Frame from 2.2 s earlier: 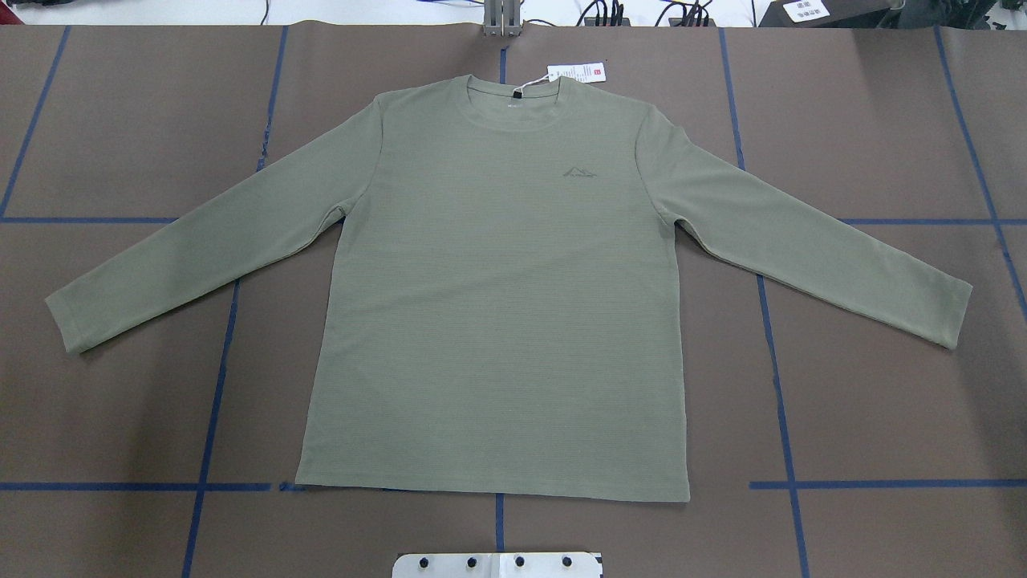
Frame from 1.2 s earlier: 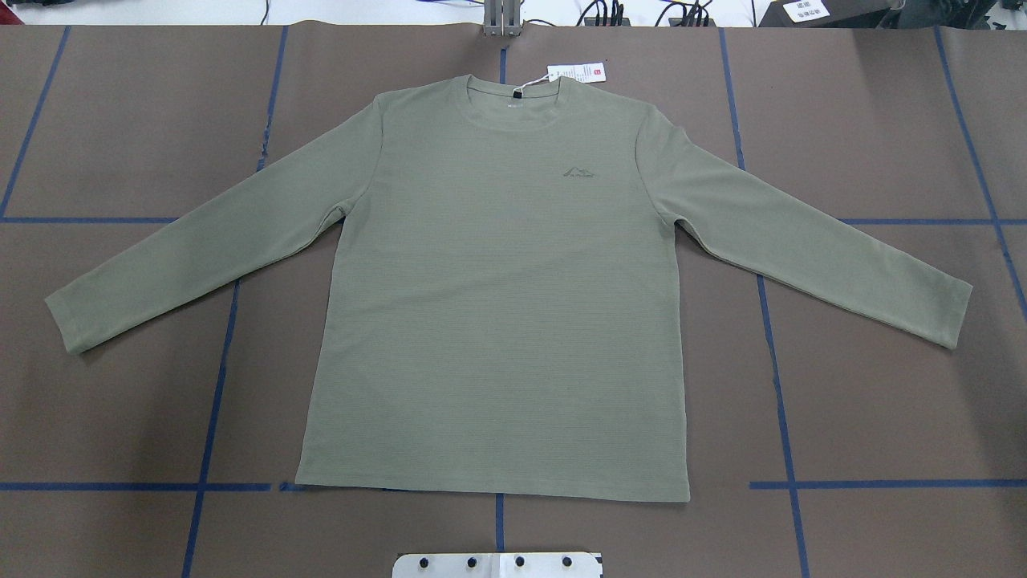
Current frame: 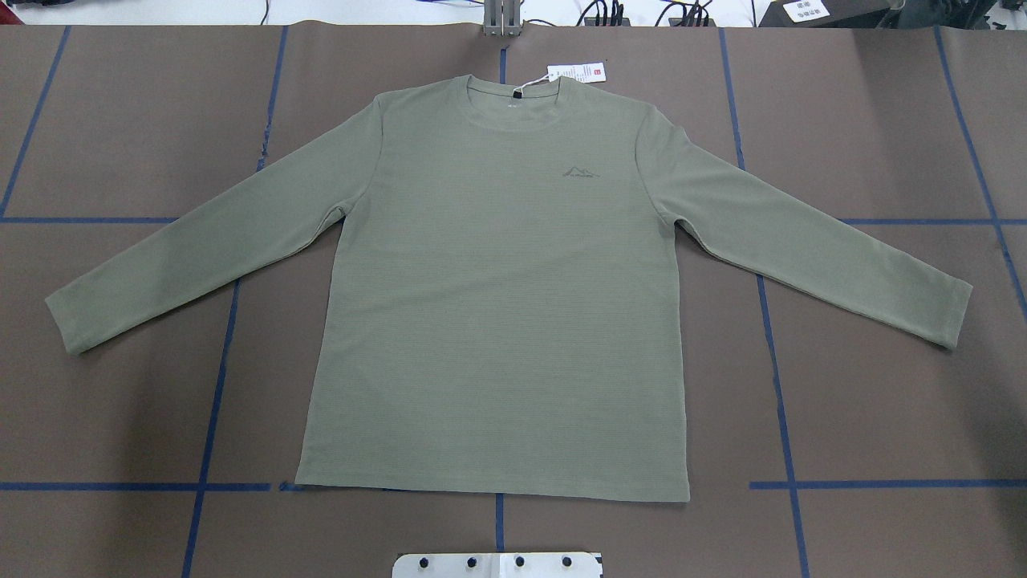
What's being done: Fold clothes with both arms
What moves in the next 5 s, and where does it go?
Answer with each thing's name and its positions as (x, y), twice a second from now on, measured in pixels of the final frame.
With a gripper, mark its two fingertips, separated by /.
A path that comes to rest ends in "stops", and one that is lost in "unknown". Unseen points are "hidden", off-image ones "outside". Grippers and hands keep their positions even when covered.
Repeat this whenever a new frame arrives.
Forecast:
robot's right gripper: outside (954, 266)/(1005, 268) (948, 282)/(992, 284) (939, 277)/(981, 279) (936, 276)/(976, 278) (939, 276)/(968, 277) (947, 276)/(956, 277) (951, 278)/(951, 278) (940, 277)/(968, 279) stops

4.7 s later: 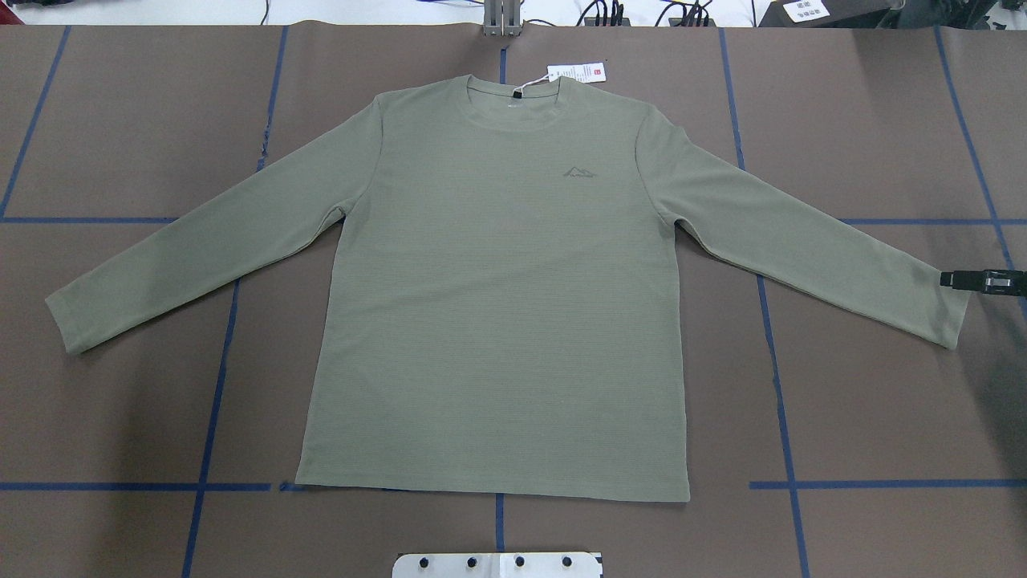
green long-sleeve shirt: (505, 279) (505, 279) (505, 279) (505, 279) (505, 279) (505, 279) (505, 279) (504, 279) (499, 278) (478, 281) (464, 284)
robot's right gripper: (942, 279)/(977, 281) (941, 277)/(969, 279) (943, 278)/(968, 280) (946, 281)/(976, 283) (946, 280)/(973, 281) (948, 280)/(969, 281) (953, 279)/(960, 279) (935, 259)/(936, 260) (876, 198)/(878, 198) (669, 121)/(671, 122) (470, 70)/(471, 71)

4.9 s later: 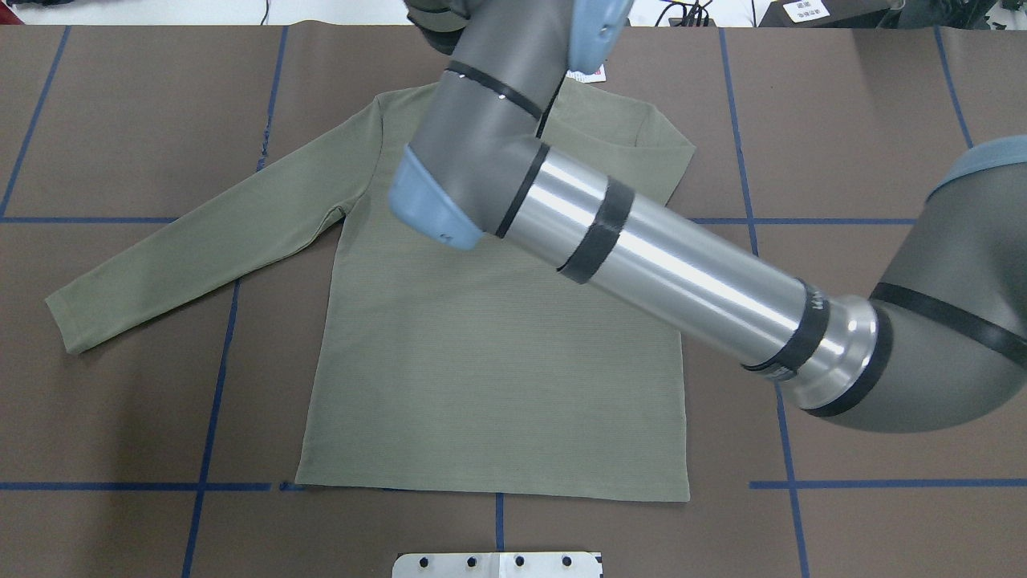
robot's left gripper: outside outside outside outside outside outside outside (58, 289)/(105, 312) (70, 322)/(117, 346) (79, 327)/(110, 343) (88, 334)/(98, 339)
robot's right gripper: (481, 67)/(483, 68) (421, 146)/(423, 147) (384, 144)/(387, 145) (355, 96)/(404, 119) (409, 75)/(471, 98) (624, 57)/(696, 61) (858, 68)/(925, 57) (980, 106)/outside (990, 115)/outside stops

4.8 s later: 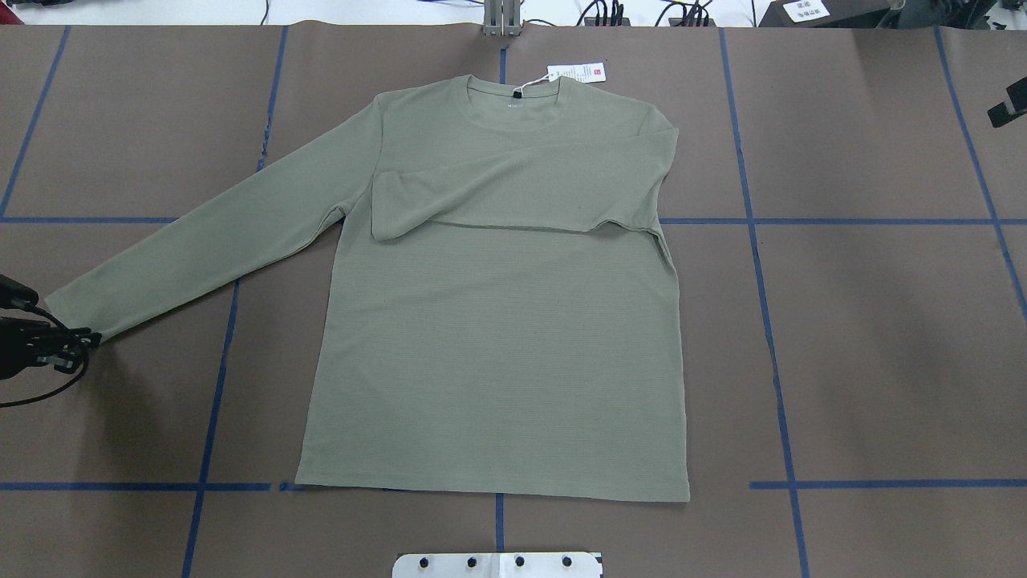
green long-sleeve shirt: (461, 286) (461, 286) (463, 286) (479, 284) (493, 287) (500, 291) stops
robot's left gripper: (90, 333)/(100, 339) (88, 335)/(96, 339) (106, 306)/(107, 306) (208, 206)/(209, 206) (353, 119)/(354, 118) (502, 91)/(503, 91) (592, 173)/(593, 173) (615, 196)/(617, 195) (574, 201)/(611, 201) (429, 173)/(489, 187) (260, 155)/(316, 180)
robot's right gripper: (993, 121)/outside (994, 121)/outside (1000, 133)/outside outside outside outside outside outside (1019, 162)/outside (852, 141)/(914, 130) (657, 170)/(723, 167)

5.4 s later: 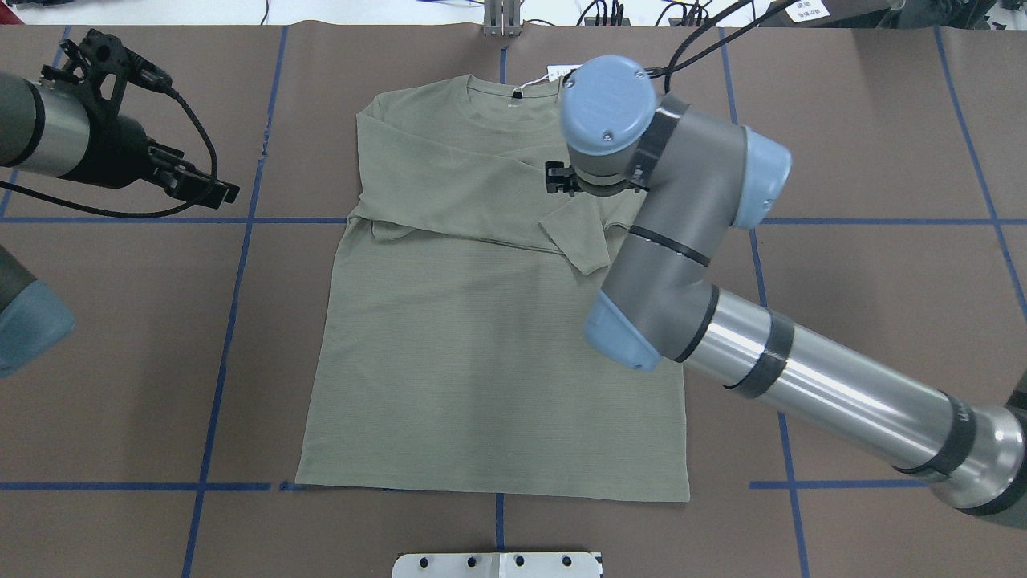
robot's right gripper: (576, 190)/(636, 186) (527, 204)/(571, 200) (525, 212)/(563, 208) (528, 220)/(564, 214) (532, 224)/(562, 218) (539, 225)/(566, 218) (551, 220)/(552, 219) (584, 207)/(585, 207) (636, 197)/(637, 197) (649, 190)/(650, 190) (609, 198)/(649, 186)

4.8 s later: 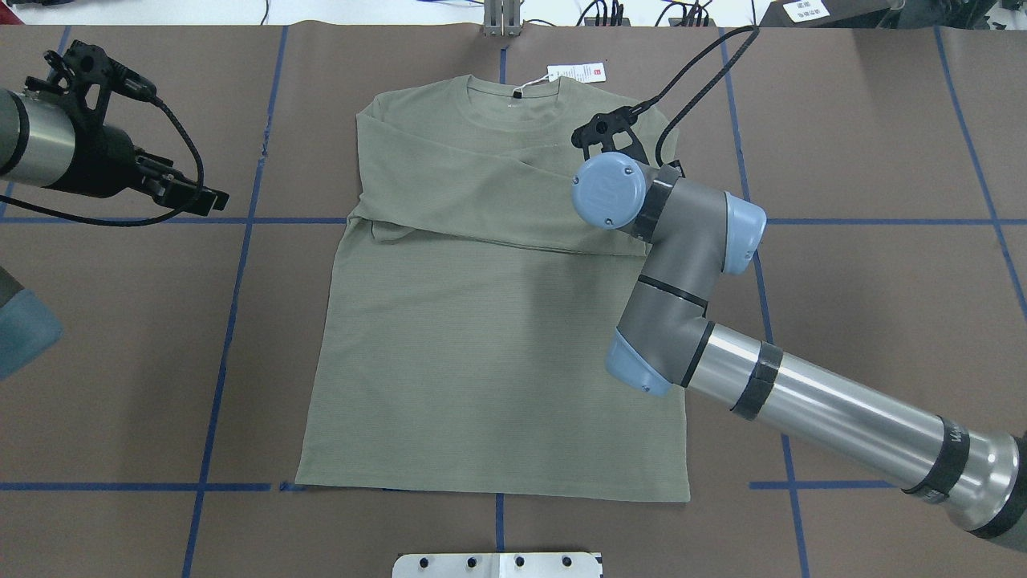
robot's left gripper: (173, 169)/(224, 200) (179, 166)/(232, 194) (207, 190)/(262, 199) (265, 299)/(322, 288) (301, 415)/(340, 395) (295, 449)/(332, 430) (299, 472)/(337, 454) (294, 477)/(332, 459) (297, 478)/(331, 462) (303, 477)/(330, 465) (316, 472)/(319, 470)
robot's right gripper: (629, 194)/(653, 185) (602, 199)/(659, 188) (640, 236)/(705, 242) (655, 310)/(711, 333) (669, 361)/(716, 391) (663, 388)/(713, 420) (658, 396)/(710, 428) (657, 398)/(710, 430) stops

